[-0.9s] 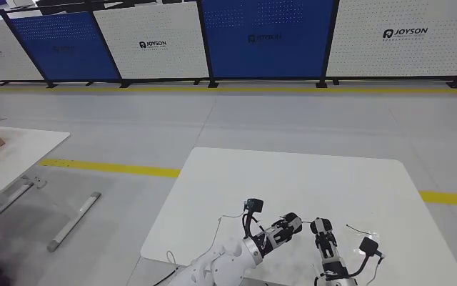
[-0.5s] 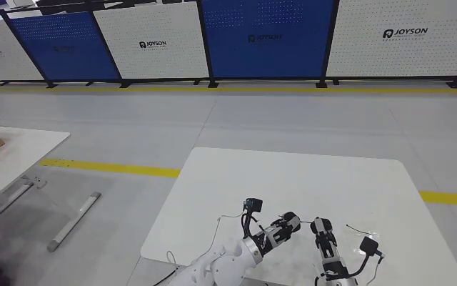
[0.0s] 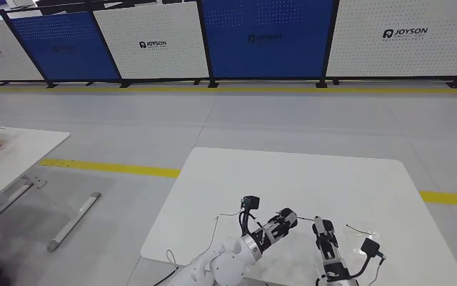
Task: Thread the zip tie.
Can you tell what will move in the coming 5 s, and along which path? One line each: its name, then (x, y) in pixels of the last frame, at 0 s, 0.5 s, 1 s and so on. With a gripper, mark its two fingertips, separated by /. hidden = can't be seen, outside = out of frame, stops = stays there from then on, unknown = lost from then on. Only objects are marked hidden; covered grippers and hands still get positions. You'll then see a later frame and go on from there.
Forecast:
black zip tie: (303, 219) (303, 219) (304, 219) (304, 219) (304, 217) (301, 212) (299, 208) (298, 205) (301, 207) (304, 209) (307, 212)
robot's left gripper: (297, 212)/(297, 212) (296, 211)/(296, 211) (299, 215)/(299, 215) (292, 214)/(305, 216) (298, 213)/(298, 213) (295, 206)/(295, 206) (294, 203)/(294, 203) (292, 200)/(292, 200) (295, 202)/(295, 202) (299, 205)/(300, 205) (302, 208)/(302, 208)
robot's right gripper: (315, 217)/(319, 221) (317, 218)/(317, 218) (317, 218)/(317, 218) (317, 219)/(317, 219) (316, 219)/(316, 219) (314, 218)/(321, 222) (317, 222)/(327, 227) (307, 221)/(337, 221) (300, 222)/(334, 220) (299, 220)/(334, 218) (302, 214)/(315, 212)

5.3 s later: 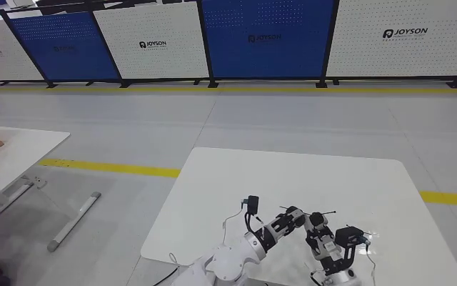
black zip tie: (308, 213) (307, 213) (308, 214) (308, 215) (304, 214) (303, 215) (302, 216) (290, 206) (282, 204) (270, 197) (261, 192)
robot's left gripper: (303, 209)/(303, 209) (302, 209)/(303, 209) (307, 212)/(307, 211) (309, 213)/(309, 213) (306, 210)/(306, 209) (308, 211)/(308, 211) (307, 213)/(307, 213) (294, 201)/(294, 200) (284, 199)/(284, 198) (276, 193)/(276, 193) (260, 186)/(260, 186)
robot's right gripper: (301, 215)/(312, 213) (303, 214)/(309, 213) (306, 214)/(306, 214) (304, 215)/(304, 215) (302, 216)/(303, 216) (302, 217)/(302, 217) (301, 217)/(301, 217) (302, 218)/(324, 215) (339, 220)/(363, 220) (351, 217)/(371, 219) (434, 223)/(438, 234)

